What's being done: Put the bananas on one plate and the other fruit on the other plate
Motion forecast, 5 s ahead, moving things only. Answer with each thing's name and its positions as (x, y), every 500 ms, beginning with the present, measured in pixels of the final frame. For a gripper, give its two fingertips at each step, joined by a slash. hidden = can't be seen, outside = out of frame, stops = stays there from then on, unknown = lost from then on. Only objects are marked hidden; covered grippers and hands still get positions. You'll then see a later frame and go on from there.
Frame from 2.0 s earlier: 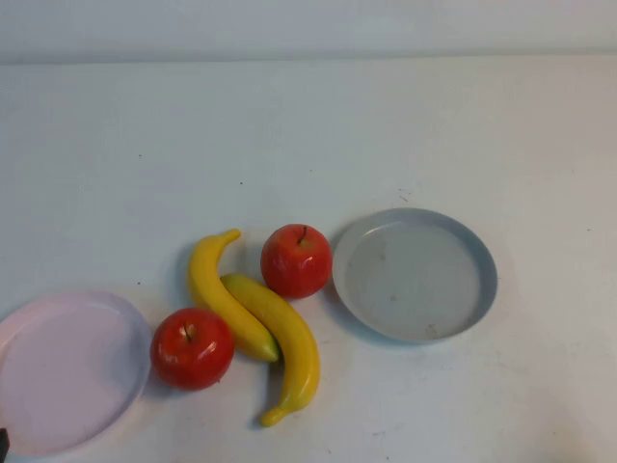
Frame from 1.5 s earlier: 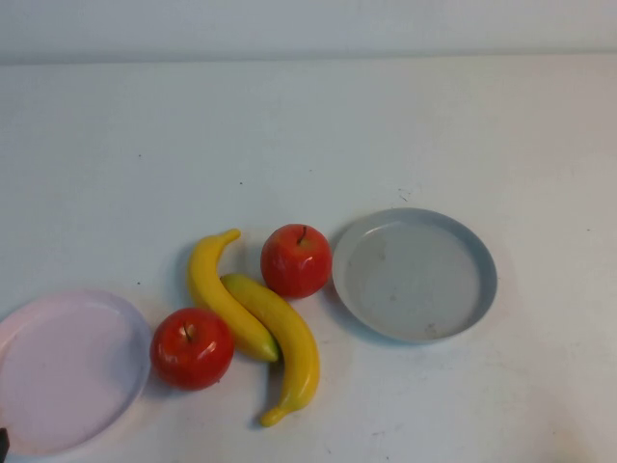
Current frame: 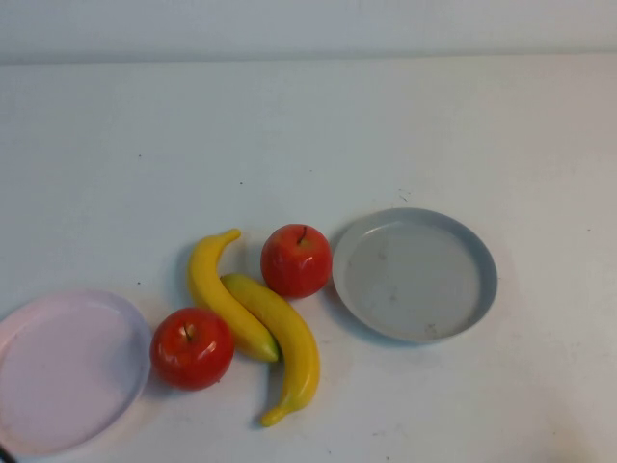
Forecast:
red apple: (192, 348) (192, 348) (192, 348) (192, 348) (191, 348) (184, 347) (150, 341) (116, 335) (88, 330) stops
robot's left gripper: outside (49, 274)/(49, 274) (190, 324)/(190, 324) (176, 302)/(228, 344) (167, 308)/(217, 346) (175, 319)/(221, 355) (182, 295)/(224, 326) (63, 291)/(116, 307) (49, 305)/(112, 322) (136, 215)/(198, 239) (283, 220)/(328, 257)

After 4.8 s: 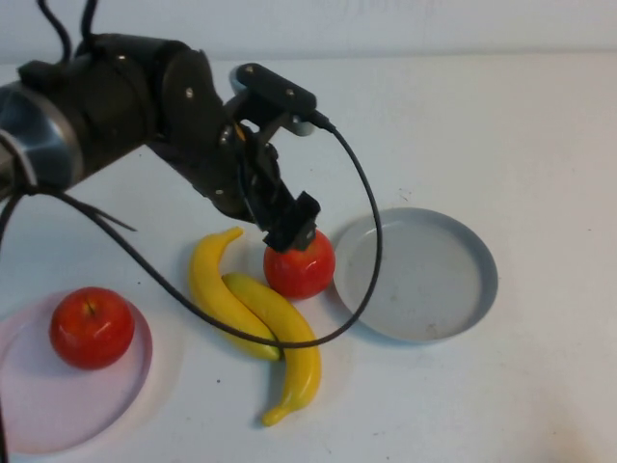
red apple: (299, 261) (299, 261) (299, 261) (219, 264) (149, 288) (91, 345) (34, 402) stops
robot's left gripper: (258, 204)/(306, 240) (289, 228)/(330, 266) (292, 234)/(328, 268) (270, 194)/(313, 226) (63, 280)/(124, 303) outside/(56, 376) outside/(65, 388) outside/(7, 360) outside outside outside

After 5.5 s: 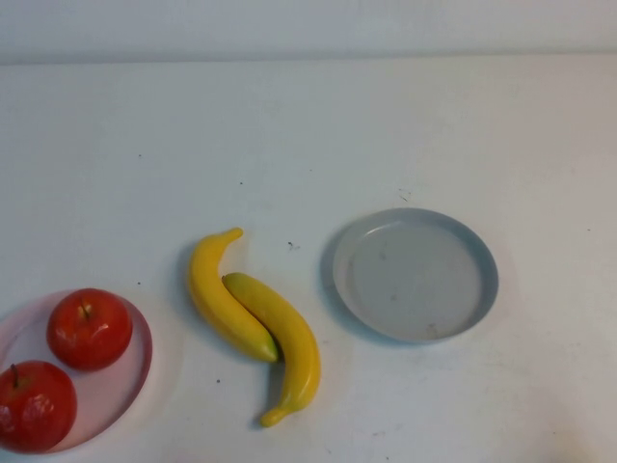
yellow banana: (224, 297) (224, 297) (224, 297) (224, 297) (224, 297) (224, 297) (224, 297) (224, 297) (206, 309) stops
yellow banana: (286, 340) (286, 340) (286, 340) (286, 340) (286, 340) (286, 340) (286, 340) (294, 338) (302, 330) (401, 275) (437, 262)
robot's right gripper: outside outside outside outside outside (495, 337)/(495, 337) (299, 349)/(327, 329) (287, 334)/(315, 310) (292, 335)/(315, 316) (413, 243)/(442, 232) (429, 268)/(459, 260)

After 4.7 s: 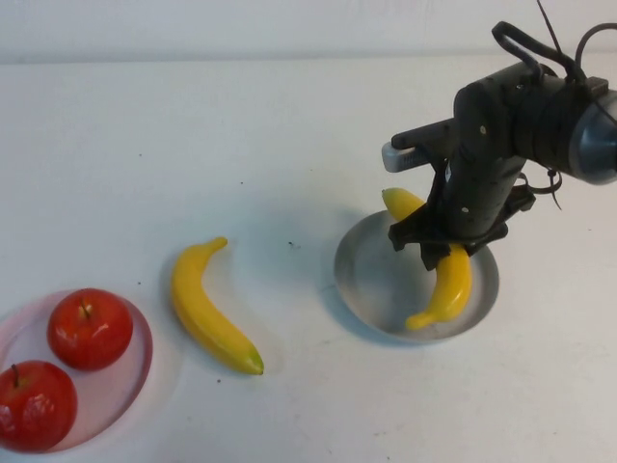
yellow banana: (206, 309) (206, 309) (206, 309) (205, 308) (203, 308) (245, 246) (346, 254) (372, 270) stops
yellow banana: (441, 253) (435, 268) (435, 268) (435, 268) (435, 268) (435, 268) (435, 268) (440, 271) stops
robot's right gripper: (431, 260)/(459, 252) (424, 259)/(458, 249) (251, 291)/(275, 262) (198, 334)/(218, 302) (203, 345)/(222, 314) (219, 287)/(242, 270) (349, 274)/(376, 267) (359, 290)/(397, 279) (385, 270)/(391, 268) (557, 354)/(557, 354) outside

